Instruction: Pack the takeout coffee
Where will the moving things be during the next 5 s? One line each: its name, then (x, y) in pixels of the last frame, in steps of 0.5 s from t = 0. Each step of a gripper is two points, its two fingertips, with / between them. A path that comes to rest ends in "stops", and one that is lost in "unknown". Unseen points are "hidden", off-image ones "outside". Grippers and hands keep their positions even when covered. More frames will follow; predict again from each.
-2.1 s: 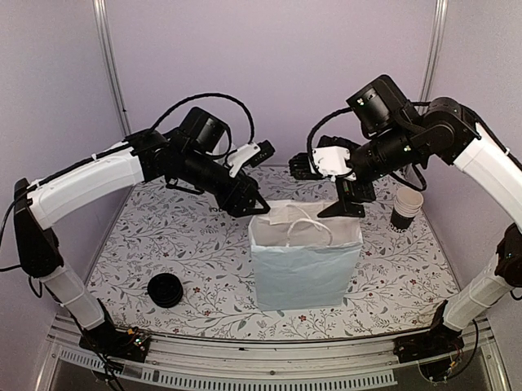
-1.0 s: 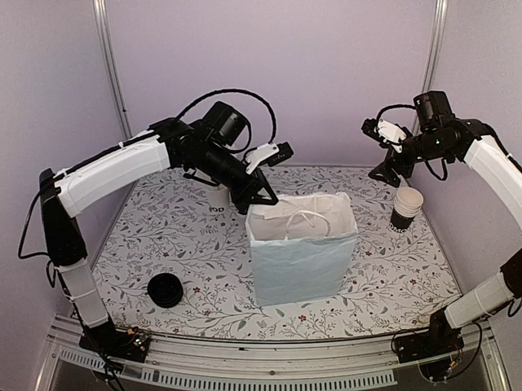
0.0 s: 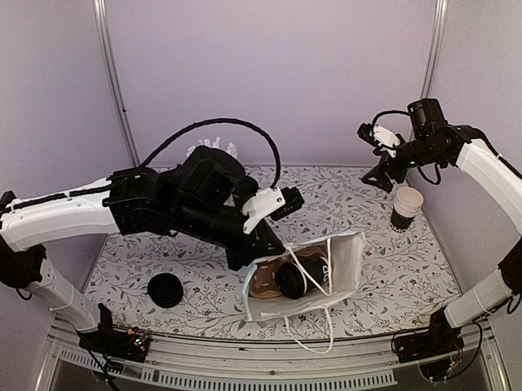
light blue paper bag: (303, 275) (307, 286) (306, 280) (302, 276) (299, 271) (299, 270) (298, 266) (296, 263) (295, 253) (302, 241) (307, 231)
black lidded coffee cup: (303, 277) (305, 279) (305, 278) (304, 275) (303, 271) (302, 268) (299, 264) (297, 262) (296, 257) (294, 249) (289, 237)
brown cardboard cup carrier: (285, 274) (289, 279) (289, 277) (289, 275) (289, 275) (290, 273) (290, 270) (290, 267) (292, 262) (301, 253) (312, 245)
robot's left gripper: (283, 250)/(283, 250) (288, 263)/(288, 263) (288, 251)/(288, 251) (289, 245)/(289, 245) (287, 236)/(287, 236) (288, 238)/(288, 238) (282, 231)/(282, 231) (279, 228)/(279, 228) (277, 224)/(277, 224) (274, 201)/(274, 201) (270, 187)/(273, 189)
robot's right gripper: (363, 180)/(375, 153) (361, 186)/(372, 159) (348, 184)/(338, 146) (335, 289)/(316, 264) (317, 296)/(299, 272) (307, 284)/(297, 267) (308, 280)/(294, 252) (307, 286)/(292, 253) (297, 278)/(288, 251) (294, 268)/(284, 239) (291, 271)/(280, 242)

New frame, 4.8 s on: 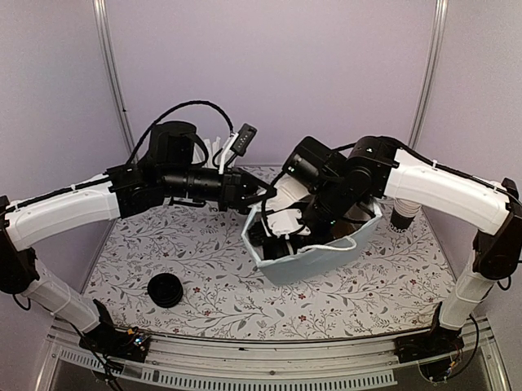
light blue paper bag: (309, 232) (302, 227) (296, 222) (291, 222) (291, 225) (293, 216) (287, 221) (282, 224) (281, 222) (269, 211) (277, 229)
black lidded coffee cup: (290, 241) (285, 229) (279, 217) (274, 210) (271, 204) (267, 191) (264, 188) (263, 189) (261, 186) (261, 182) (269, 192)
brown cardboard cup carrier: (312, 245) hidden hidden hidden hidden hidden hidden hidden hidden (263, 218) (270, 237)
robot's left gripper: (274, 191)/(274, 191) (252, 184)/(263, 192) (233, 186)/(251, 194) (217, 202)/(239, 205) (220, 206)/(241, 208) (214, 185)/(230, 191) (217, 176)/(232, 184) (252, 166)/(262, 180) (273, 183)/(273, 183) (257, 211)/(257, 212) (228, 204)/(228, 204)
robot's right gripper: (291, 270)/(280, 241) (288, 272)/(278, 243) (279, 259)/(272, 230) (262, 238)/(259, 211) (255, 222)/(253, 196) (261, 188)/(259, 165) (250, 204)/(251, 182) (245, 205)/(245, 186) (245, 204)/(245, 185) (254, 180)/(251, 163) (270, 194)/(261, 175)

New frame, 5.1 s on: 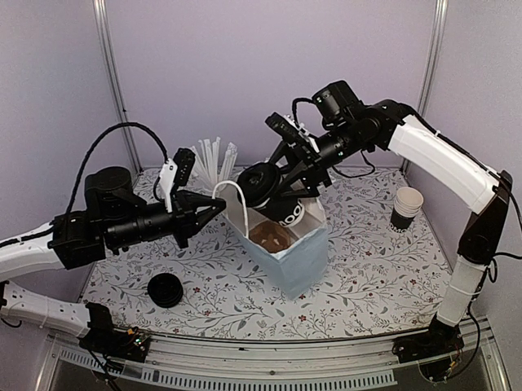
light blue paper bag: (280, 234) (280, 207) (278, 213) (278, 216) (281, 211) (281, 211) (281, 211) (281, 210) (281, 209) (281, 209) (274, 215)
black lidded coffee cup: (272, 195) (260, 176) (261, 182) (263, 187) (263, 185) (260, 187) (249, 207) (249, 246) (278, 277) (291, 294) (291, 294)
brown cardboard cup carrier: (272, 242) (280, 219) (275, 223) (271, 226) hidden hidden hidden hidden hidden hidden hidden
robot's left gripper: (224, 203)/(224, 203) (236, 205)/(236, 205) (204, 159)/(227, 176) (230, 166)/(260, 176) (235, 168)/(256, 174) (235, 169)/(255, 176) (220, 182)/(237, 190) (227, 231)/(244, 248) (265, 257)/(282, 281) (279, 274)/(298, 302) (270, 258)/(293, 292)
robot's right gripper: (273, 196)/(263, 177) (267, 172)/(254, 155) (265, 181)/(254, 169) (265, 179)/(253, 168) (263, 179)/(253, 168) (264, 181)/(252, 167) (267, 186)/(257, 166) (286, 183)/(277, 155) (314, 169)/(323, 150) (304, 188)/(314, 175) (303, 177)/(304, 176)

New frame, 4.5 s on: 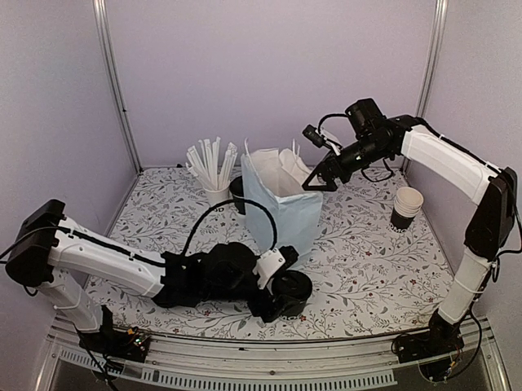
light blue paper bag: (281, 209) (274, 215) (266, 220) (256, 230) (254, 232) (254, 232) (241, 234) (230, 234) (229, 229) stops
robot's left gripper: (279, 274)/(298, 302) (270, 258)/(293, 292) (208, 201)/(237, 228) (161, 175)/(192, 185) (201, 170)/(220, 178) (230, 174)/(239, 179) (230, 190)/(230, 190) (207, 192)/(207, 192) stops
robot's right gripper: (304, 188)/(314, 175) (303, 177)/(304, 176) (292, 175)/(292, 175) (270, 189)/(269, 183) (297, 181)/(293, 159) (321, 198)/(315, 173) (312, 240)/(302, 218) (313, 286)/(293, 252) (304, 304)/(283, 270) (299, 302)/(284, 276) (296, 302)/(284, 278)

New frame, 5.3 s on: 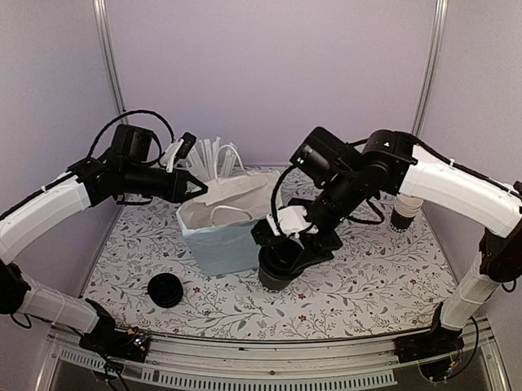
light blue paper bag: (232, 225) (237, 228) (255, 244) (267, 256) (268, 259) (270, 264) (272, 267) (264, 266) (263, 268) (276, 273) (284, 268)
black lidded coffee cup: (279, 265) (264, 164) (273, 212) (290, 236) (296, 242) (290, 252) (286, 257) (270, 255) (267, 256) (272, 269) (285, 267)
brown cardboard cup carrier: hidden hidden (256, 260) (263, 263) (267, 264) (269, 266) (271, 269) (263, 271) (262, 273) (273, 275) (277, 271)
robot's left gripper: (206, 190)/(206, 190) (213, 194)/(213, 194) (228, 206)/(228, 206) (238, 213)/(254, 220) (204, 198)/(223, 202) (224, 224)/(241, 229) (239, 233)/(253, 237) (207, 179)/(223, 183) (200, 286)/(206, 291) (211, 275)/(215, 276) (219, 264)/(224, 266)
robot's right gripper: (291, 270)/(276, 242) (289, 171)/(280, 131) (280, 218)/(274, 186) (298, 251)/(289, 221) (306, 254)/(295, 223) (301, 266)/(290, 236) (298, 271)/(288, 241) (278, 260)/(272, 229) (274, 264)/(269, 235) (280, 273)/(273, 245) (293, 278)/(284, 250)

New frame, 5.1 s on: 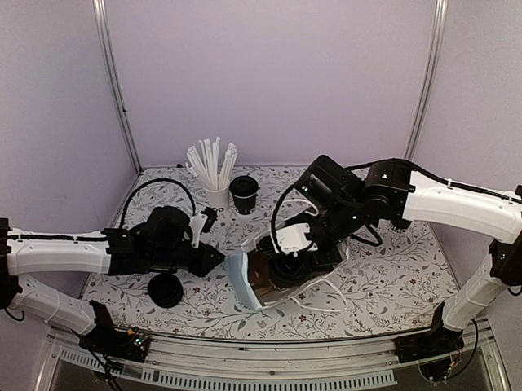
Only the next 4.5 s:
light blue paper bag: (285, 266) (285, 264) (285, 264) (285, 262) (285, 261) (285, 260) (287, 259) (293, 261) (303, 264) (313, 268)
black lidded coffee cup: (289, 266) (291, 258) (295, 253) (296, 246) (296, 247) (295, 247) (296, 248) (302, 251) (311, 255) (322, 261)
brown cardboard cup carrier: (277, 270) (279, 267) (281, 266) (282, 263) (282, 263) (282, 262) (283, 263) (287, 265) (294, 268) (301, 265)
robot's left gripper: (218, 256)/(223, 258) (228, 204)/(239, 208) (266, 214)/(275, 219) (278, 216)/(283, 221) (273, 212)/(279, 218) (254, 154)/(268, 163) (246, 224)/(265, 238) (263, 235)/(266, 237) (278, 241)/(278, 241) (288, 247)/(288, 247)
robot's right gripper: (295, 276)/(285, 247) (302, 264)/(294, 235) (302, 265)/(294, 237) (298, 255)/(291, 227) (296, 260)/(290, 232) (297, 259)/(293, 231) (298, 260)/(294, 232) (303, 262)/(299, 233) (313, 268)/(306, 240) (327, 278)/(318, 250)

